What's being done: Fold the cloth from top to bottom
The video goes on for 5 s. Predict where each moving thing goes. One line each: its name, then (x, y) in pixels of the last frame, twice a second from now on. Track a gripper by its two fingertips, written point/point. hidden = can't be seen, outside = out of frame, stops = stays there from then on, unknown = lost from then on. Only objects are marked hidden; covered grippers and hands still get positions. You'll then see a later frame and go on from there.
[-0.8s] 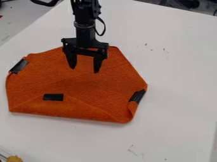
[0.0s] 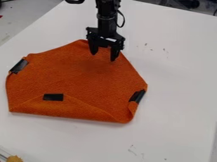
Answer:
orange cloth with black tape: (77, 83) (77, 83) (77, 83) (77, 83) (77, 84) (76, 84) (75, 83) (74, 83) (70, 90) (66, 99) (63, 100)
black robot gripper: (94, 55)/(113, 61) (98, 37)/(116, 45) (94, 37)/(111, 44) (89, 41)/(106, 47) (87, 44)/(104, 50) (86, 45)/(100, 50) (84, 47)/(94, 50) (83, 48)/(88, 50) (70, 69)/(76, 70) (54, 89)/(64, 91) (42, 91)/(61, 93)

